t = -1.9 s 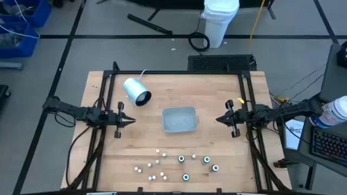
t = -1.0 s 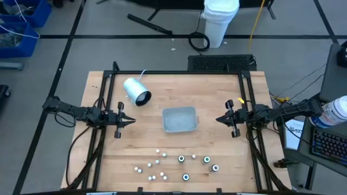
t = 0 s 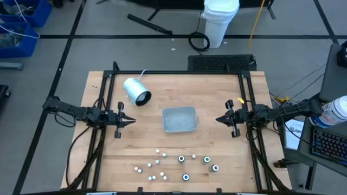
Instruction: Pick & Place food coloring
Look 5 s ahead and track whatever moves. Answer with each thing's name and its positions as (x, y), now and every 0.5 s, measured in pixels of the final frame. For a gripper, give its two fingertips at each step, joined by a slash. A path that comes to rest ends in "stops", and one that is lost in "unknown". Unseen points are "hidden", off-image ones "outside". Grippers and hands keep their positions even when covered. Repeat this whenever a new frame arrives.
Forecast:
robot's left gripper: (137, 120)/(136, 122) (137, 120)/(136, 122) (137, 120)/(136, 122) (137, 120)/(136, 122) (137, 120)/(136, 122) (137, 120)/(136, 122) (136, 119)/(136, 121) (136, 114)/(136, 115) (135, 111)/(136, 112) (135, 120)/(135, 122) (139, 116)/(139, 118)
robot's right gripper: (215, 121)/(215, 121) (215, 121)/(215, 121) (215, 121)/(215, 121) (215, 121)/(215, 121) (215, 121)/(215, 121) (215, 121)/(215, 121) (215, 120)/(215, 120) (216, 119)/(216, 119) (214, 120)/(214, 120) (212, 117)/(212, 117) (215, 132)/(215, 132)

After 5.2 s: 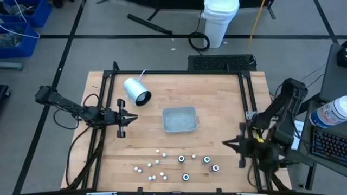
robot's right gripper: (223, 141)/(223, 141) (225, 149)/(225, 149) (224, 159)/(223, 152) (223, 163)/(222, 155) (220, 171)/(217, 162) (217, 170)/(215, 161) (218, 172)/(215, 164) (216, 173)/(213, 164) (214, 171)/(212, 163) stops

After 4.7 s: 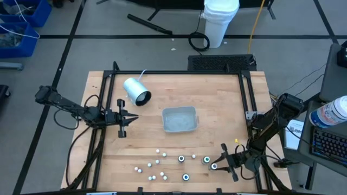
purple food coloring bottle: (213, 167) (213, 169) (211, 165) (209, 161) (200, 145) (191, 130) (178, 123) (167, 116) stops
robot's right gripper: (214, 169)/(212, 165) (214, 171)/(212, 166) (213, 171)/(211, 166) (211, 164)/(209, 158) (200, 146)/(200, 141) (191, 127)/(192, 122) (177, 122)/(178, 117) (166, 115)/(167, 110) (164, 116)/(164, 111) (164, 115)/(164, 110) (166, 114)/(166, 109)

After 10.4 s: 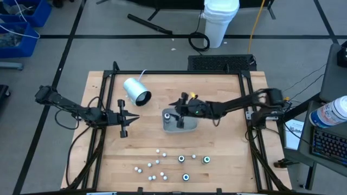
robot's left gripper: (140, 116)/(140, 117) (140, 116)/(140, 117) (140, 116)/(140, 117) (140, 116)/(140, 117) (140, 116)/(140, 117) (140, 116)/(140, 117) (141, 117)/(141, 118) (143, 122)/(143, 123) (160, 143)/(160, 143) (166, 143)/(166, 144) (164, 138)/(164, 138)
robot's right gripper: (168, 112)/(170, 104) (188, 104)/(189, 102) (191, 101)/(191, 101) (188, 105)/(188, 105) (188, 109)/(188, 109) (188, 111)/(188, 111) (187, 111)/(187, 111) (187, 110)/(188, 106) (191, 108)/(191, 108) (193, 108)/(193, 108) (194, 109)/(194, 109)

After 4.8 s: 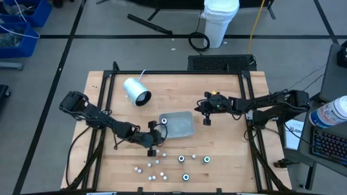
robot's left gripper: (165, 139)/(165, 139) (164, 136)/(164, 136) (165, 142)/(165, 142) (153, 153)/(153, 154) (142, 128)/(142, 128) (139, 125)/(139, 125) (140, 120)/(140, 121) (141, 117)/(142, 118) (141, 117)/(142, 118) (159, 129)/(160, 130) (174, 137)/(175, 138)
robot's right gripper: (194, 109)/(194, 109) (194, 109)/(194, 109) (194, 109)/(194, 109) (195, 111)/(195, 111) (196, 109)/(196, 109) (201, 110)/(201, 110) stops

